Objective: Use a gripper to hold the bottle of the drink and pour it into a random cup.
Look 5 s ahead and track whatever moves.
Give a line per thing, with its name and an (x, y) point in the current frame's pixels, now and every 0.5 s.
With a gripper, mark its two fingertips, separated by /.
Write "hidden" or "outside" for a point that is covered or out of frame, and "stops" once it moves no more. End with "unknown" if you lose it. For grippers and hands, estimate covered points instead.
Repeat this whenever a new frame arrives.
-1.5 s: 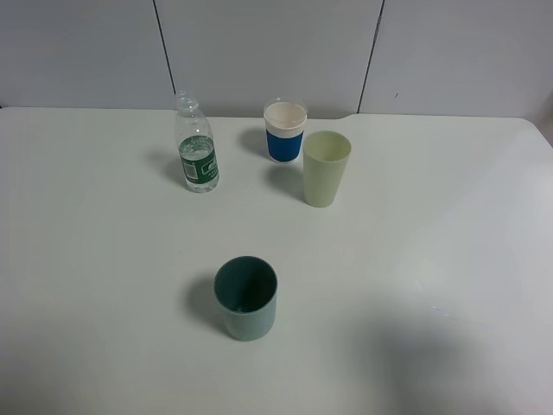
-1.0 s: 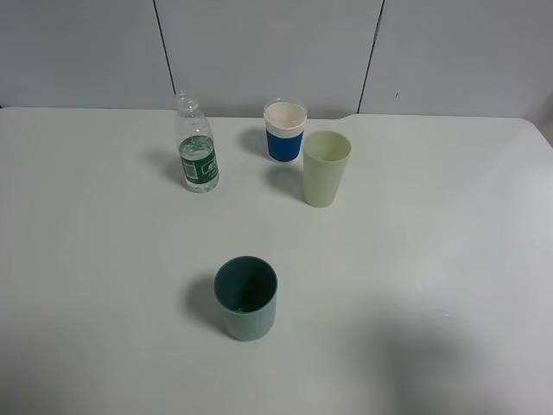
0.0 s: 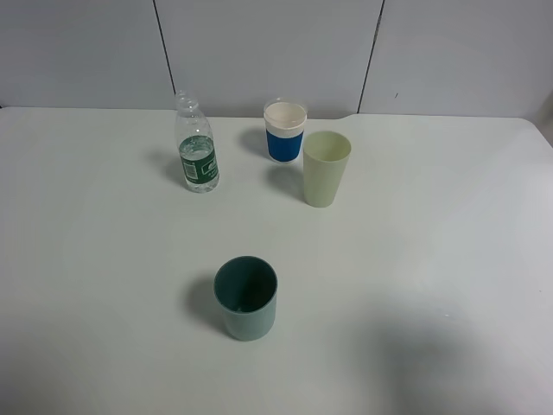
black robot gripper: outside outside outside outside outside outside outside outside (76, 157)/(52, 138) (101, 160)/(77, 140) (142, 161)/(118, 142)

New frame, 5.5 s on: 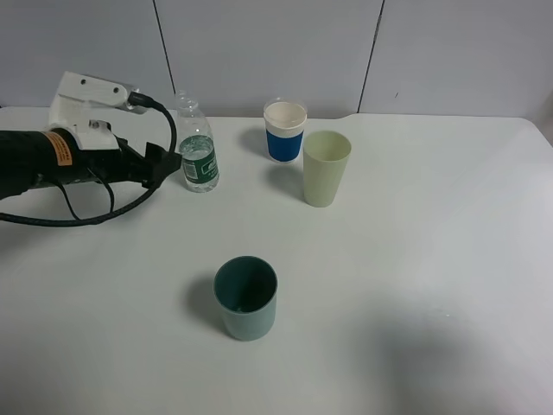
clear plastic bottle with green label: (196, 147) (196, 147) (196, 147) (196, 147) (196, 147) (199, 148) (200, 151) (188, 124) (197, 98) (183, 97) (150, 137)
black robot gripper: (181, 161)/(155, 145) (207, 175)/(173, 156) (213, 174)/(179, 156) (214, 161)/(182, 144) (226, 154)/(194, 138) (230, 150)/(207, 138) (227, 150)/(209, 139) (215, 124)/(198, 113) (228, 103)/(210, 90) (218, 107)/(194, 90) (184, 155)/(150, 125)

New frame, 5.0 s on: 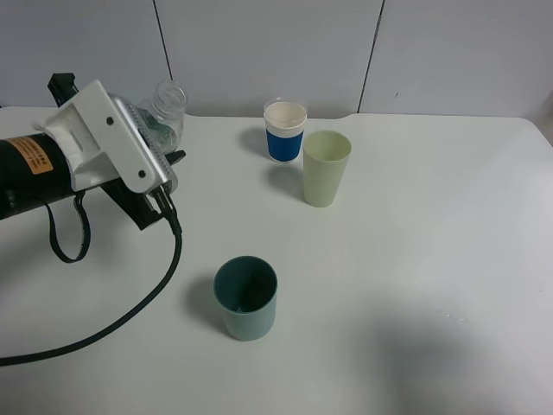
clear plastic bottle with green label: (150, 137) (150, 177) (161, 195) (164, 207) (167, 216) (166, 210) (168, 228) (176, 229) (179, 224) (179, 216) (181, 212)
black robot gripper: (184, 155)/(150, 125) (180, 204)/(179, 151) (181, 221)/(187, 170) (175, 231)/(185, 182) (169, 239)/(184, 191) (171, 235)/(183, 186) (168, 252)/(185, 204) (176, 254)/(195, 208) (178, 247)/(199, 201) (177, 236)/(202, 192) (178, 232)/(205, 188)

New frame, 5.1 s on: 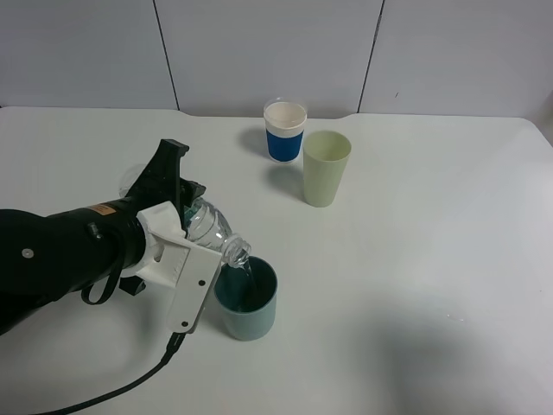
clear plastic bottle with green label: (181, 212) (183, 210) (184, 209) (185, 207) (186, 206) (185, 204) (184, 203) (184, 203) (184, 203) (183, 201) (182, 198)
black robot gripper: (178, 232)/(206, 188) (179, 230)/(207, 186) (180, 228)/(208, 185) (181, 227)/(211, 184) (181, 226)/(212, 183) (181, 224)/(212, 182) (180, 223)/(212, 181) (180, 223)/(212, 181) (179, 222)/(211, 180) (178, 220)/(210, 178) (176, 217)/(209, 176)

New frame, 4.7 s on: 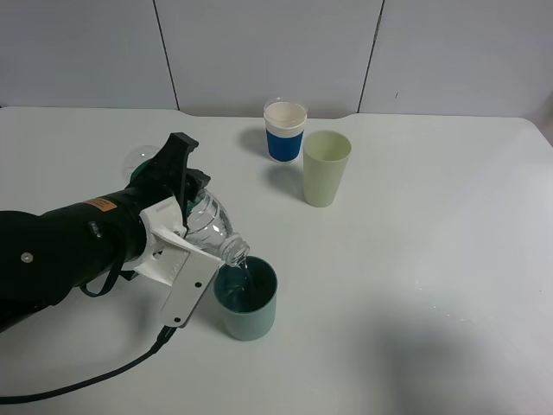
clear plastic bottle with green label: (182, 200) (181, 197) (181, 196) (180, 191) (180, 186) (181, 184) (181, 180) (183, 176) (188, 172) stops
black robot gripper: (177, 219)/(210, 177) (175, 216)/(209, 176) (175, 215)/(211, 176) (173, 209)/(209, 170) (173, 203)/(211, 164) (174, 200)/(212, 161) (174, 195)/(213, 157) (177, 191)/(217, 153) (182, 185)/(224, 149) (184, 180)/(227, 144) (183, 178)/(227, 144)

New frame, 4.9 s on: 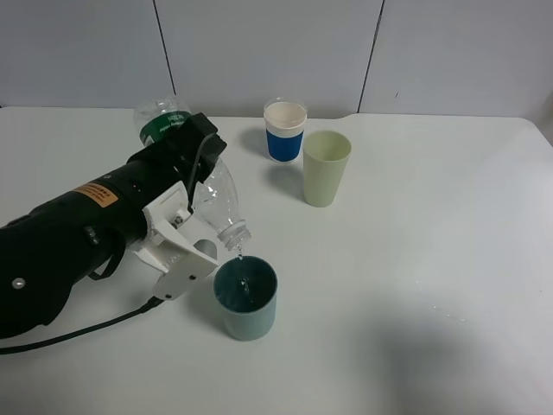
clear plastic bottle with green label: (189, 169) (191, 166) (194, 167) (196, 168) (216, 147) (256, 105) (257, 93) (217, 116) (177, 138) (166, 159) (175, 179)
black robot gripper: (182, 179)/(226, 144) (184, 176)/(230, 142) (188, 179)/(227, 140) (192, 181)/(225, 138) (220, 172)/(222, 112) (298, 115)/(258, 77) (302, 120)/(262, 95) (257, 135)/(221, 114) (212, 150)/(180, 133) (199, 169)/(170, 152) (207, 189)/(179, 172)

